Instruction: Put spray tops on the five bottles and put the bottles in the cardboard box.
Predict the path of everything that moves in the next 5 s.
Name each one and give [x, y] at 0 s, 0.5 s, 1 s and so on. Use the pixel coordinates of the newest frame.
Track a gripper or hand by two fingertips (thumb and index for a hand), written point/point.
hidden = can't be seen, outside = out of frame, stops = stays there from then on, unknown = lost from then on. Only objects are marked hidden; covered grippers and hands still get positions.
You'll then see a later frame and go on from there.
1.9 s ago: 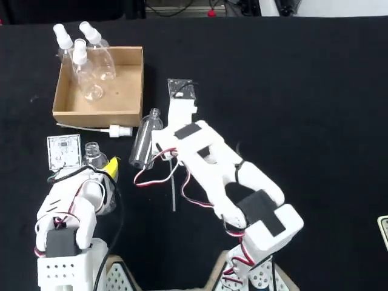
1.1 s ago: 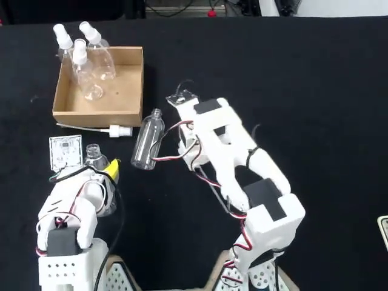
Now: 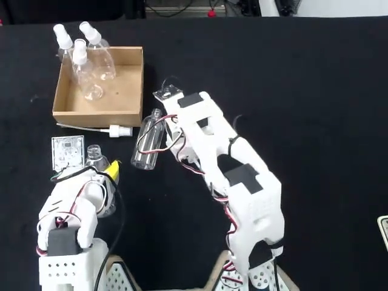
clear plastic bottle: [101, 183] [101, 183] [123, 180] [141, 178] stops
white spray top with tube: [193, 162] [192, 132] [187, 101] [182, 76] [176, 77] [171, 78] [165, 94] [158, 114] [152, 128] [150, 137] [149, 144]
left gripper: [92, 159]/[118, 161] [92, 159]/[118, 161] [119, 156]/[143, 163] [141, 154]/[164, 165] [141, 152]/[166, 162] [141, 150]/[167, 160] [141, 149]/[168, 159] [141, 149]/[168, 159] [142, 150]/[169, 161] [142, 151]/[169, 163] [142, 152]/[168, 165]
right gripper: [184, 155]/[194, 150] [182, 121]/[194, 117] [176, 85]/[193, 84] [170, 56]/[192, 59] [166, 57]/[188, 62] [163, 58]/[184, 64] [156, 74]/[177, 81] [149, 95]/[169, 100] [142, 111]/[164, 111] [139, 120]/[161, 117] [136, 128]/[159, 121]

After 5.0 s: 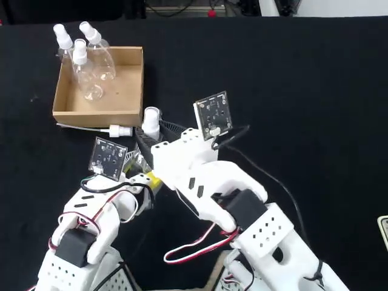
clear plastic bottle: [141, 180] [143, 183] [145, 186] [145, 187] [145, 187] [143, 186] [136, 181] [138, 179] [144, 183] [145, 183] [140, 180]
white spray top with tube: [149, 144] [149, 148] [150, 152] [150, 155] [150, 159] [147, 157] [136, 150] [138, 149] [145, 153] [146, 154] [141, 151]
left gripper: [142, 152]/[168, 165] [144, 153]/[169, 170] [146, 155]/[170, 175] [146, 156]/[170, 177] [147, 156]/[170, 178] [143, 154]/[167, 174] [133, 149]/[159, 163] [133, 149]/[161, 159] [143, 151]/[169, 163] [143, 152]/[170, 165] [138, 149]/[166, 162]
right gripper: [136, 128]/[159, 121] [139, 133]/[161, 126] [141, 138]/[162, 131] [141, 143]/[162, 135] [141, 148]/[162, 139] [141, 149]/[162, 138] [145, 148]/[161, 132] [146, 118]/[153, 109] [144, 102]/[149, 98] [149, 116]/[156, 112] [160, 112]/[166, 109]

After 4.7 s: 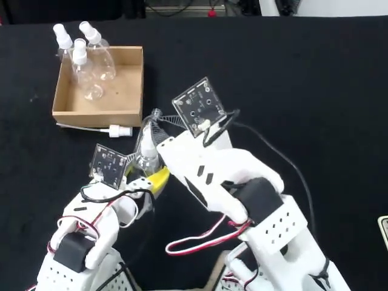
clear plastic bottle: [145, 184] [136, 178] [128, 162] [121, 130] [114, 99] [116, 90] [118, 82] [119, 73] [124, 70] [127, 67] [129, 65]
white spray top with tube: [147, 155] [137, 149] [128, 133] [119, 102] [110, 72] [112, 65] [114, 58] [116, 51] [120, 49] [124, 46] [125, 45]
left gripper: [144, 152]/[170, 166] [134, 147]/[163, 159] [124, 132]/[154, 141] [112, 101]/[142, 107] [101, 70]/[130, 73] [102, 63]/[132, 66] [104, 56]/[134, 58] [106, 49]/[136, 51] [109, 41]/[138, 43] [114, 39]/[141, 40] [117, 40]/[143, 40]
right gripper: [152, 121]/[158, 118] [166, 106]/[172, 103] [176, 105]/[181, 101] [178, 122]/[183, 118] [180, 139]/[184, 136] [180, 140]/[185, 137] stops
hand on the left: outside outside outside outside outside outside outside outside [97, 289]/[96, 282] [109, 281]/[98, 268] [115, 266]/[99, 250]

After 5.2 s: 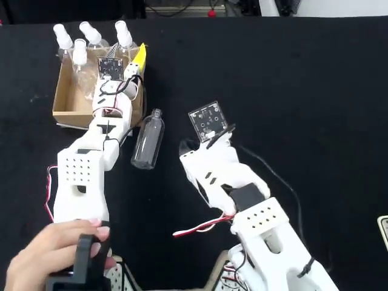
left gripper: [118, 42]/[144, 43] [113, 40]/[139, 40] [113, 40]/[139, 40] [115, 40]/[142, 40] [116, 40]/[144, 41] [118, 40]/[147, 41] [119, 42]/[148, 44] [118, 42]/[147, 43] [117, 45]/[146, 47] [115, 51]/[145, 52] [112, 56]/[144, 58]
hand on the left: [115, 262]/[99, 246] [113, 260]/[98, 242] [116, 261]/[101, 242] [117, 261]/[103, 242] [118, 262]/[104, 241] [119, 263]/[106, 240] [117, 264]/[103, 244] [109, 270]/[89, 251] [106, 279]/[90, 263] outside outside

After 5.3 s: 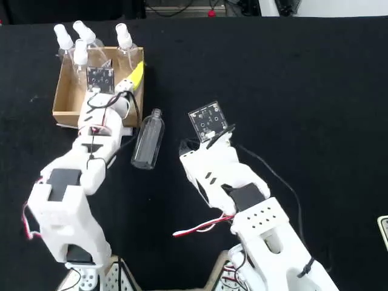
clear plastic bottle: [148, 141] [148, 141] [148, 141] [148, 141] [148, 141] [148, 141] [148, 141] [148, 141] [149, 141] [129, 163] [103, 196]
left gripper: [111, 59]/[143, 61] [84, 88]/[117, 88] [56, 117]/[90, 114] [56, 143]/[88, 138] [96, 141]/[129, 140] [119, 132]/[150, 135] [134, 134]/[165, 140] [139, 141]/[170, 148] [138, 141]/[166, 148] [119, 158]/[143, 169] [96, 188]/[116, 203]

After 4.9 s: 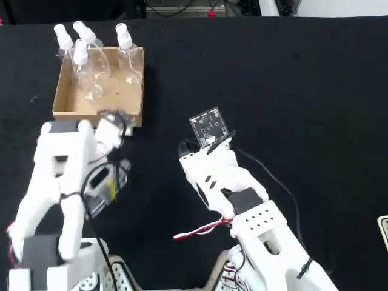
clear plastic bottle: [101, 192] [106, 205] [106, 206] [104, 206] [98, 206] [89, 201] [65, 194] [55, 197] stops
left gripper: [94, 183]/[115, 199] [100, 195]/[124, 212] [100, 193]/[132, 210] [99, 190]/[129, 205] [96, 186]/[120, 196] [82, 180]/[107, 181] [51, 176]/[75, 169] [39, 179]/[62, 171] [36, 181]/[59, 172] stops
right gripper: [181, 143]/[185, 140] [181, 143]/[185, 140] [181, 143]/[185, 140] [181, 143]/[185, 140] [179, 144]/[183, 141] [162, 151]/[166, 148] [126, 158]/[131, 151] [121, 150]/[127, 137] [114, 141]/[118, 127] [110, 139]/[113, 128] [108, 138]/[110, 129]

